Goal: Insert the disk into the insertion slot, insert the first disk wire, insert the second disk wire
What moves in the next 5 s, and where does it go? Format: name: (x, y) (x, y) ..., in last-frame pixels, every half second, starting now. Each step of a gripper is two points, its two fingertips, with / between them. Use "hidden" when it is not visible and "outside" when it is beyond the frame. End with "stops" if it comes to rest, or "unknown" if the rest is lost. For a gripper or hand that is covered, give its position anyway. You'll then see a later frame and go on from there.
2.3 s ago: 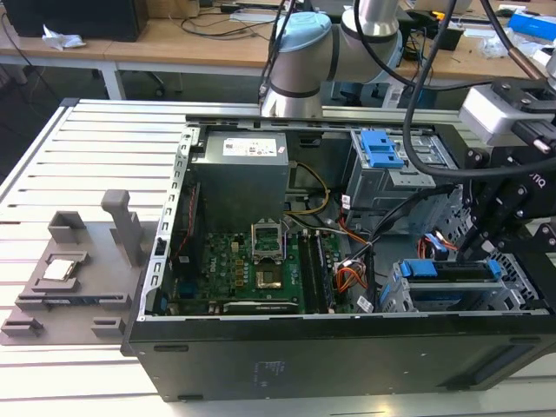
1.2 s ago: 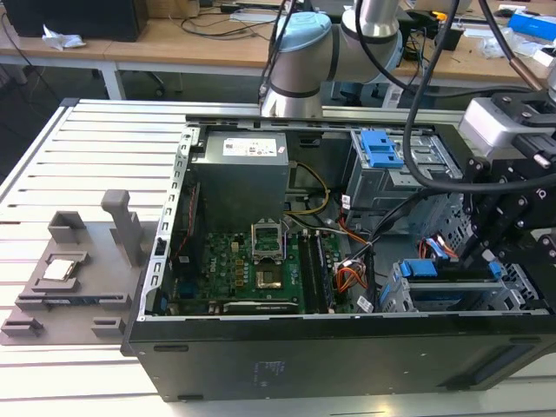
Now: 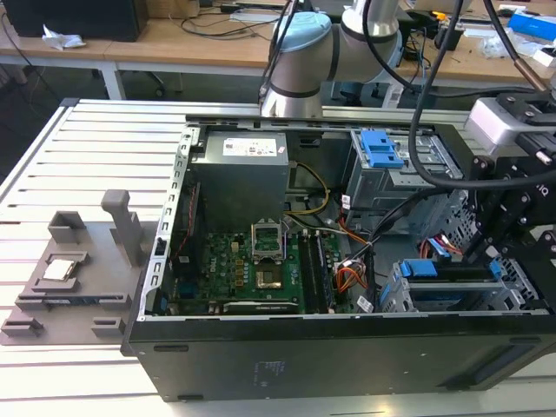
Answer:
gripper: (478, 250)/(482, 255) (478, 247)/(481, 252) (476, 249)/(479, 254) (476, 250)/(479, 255) (476, 250)/(479, 255) (475, 251)/(478, 256) (474, 253)/(477, 258) (473, 254)/(476, 259) (472, 251)/(477, 261) (480, 240)/(487, 250) (485, 237)/(489, 244)

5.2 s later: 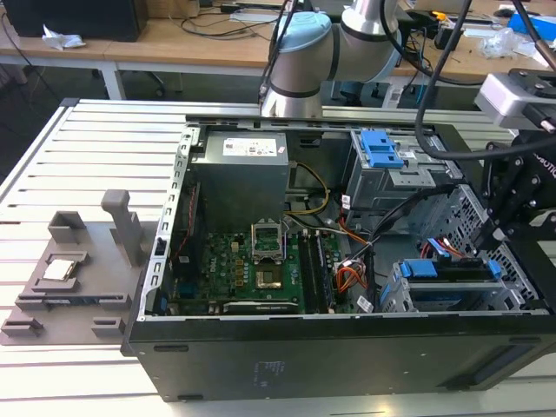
gripper: (487, 238)/(488, 240) (489, 237)/(489, 237) (489, 237)/(489, 237) (489, 237)/(489, 237) (487, 233)/(492, 241) (483, 227)/(495, 246) (472, 228)/(483, 247) (459, 229)/(470, 248) (450, 230)/(460, 249) (444, 235)/(454, 254) (441, 237)/(451, 255)

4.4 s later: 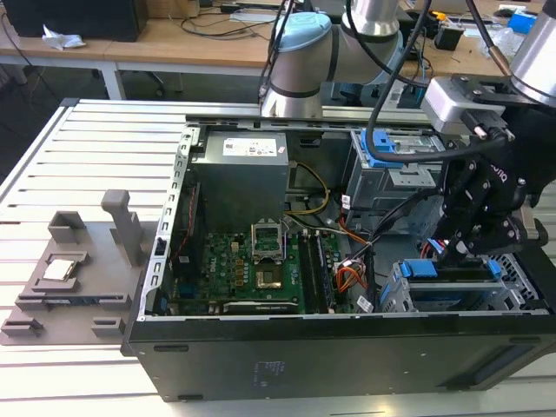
gripper: (445, 234)/(455, 253) (442, 237)/(451, 256) (439, 238)/(448, 257) (437, 241)/(446, 259) (437, 245)/(448, 263) (438, 248)/(449, 265) (441, 252)/(446, 262) (442, 255)/(445, 259) (444, 253)/(447, 257) (444, 246)/(446, 251) (444, 246)/(446, 250)

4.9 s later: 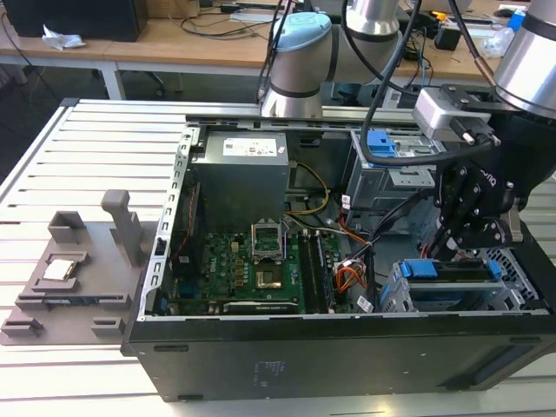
gripper: (444, 246)/(446, 250) (444, 246)/(446, 250) (446, 251)/(448, 254) (452, 251)/(454, 255) (453, 252)/(455, 256) (453, 252)/(455, 256) (454, 250)/(456, 254) (453, 252)/(454, 256) (452, 255)/(453, 259) (451, 255)/(454, 259) (456, 241)/(461, 250)

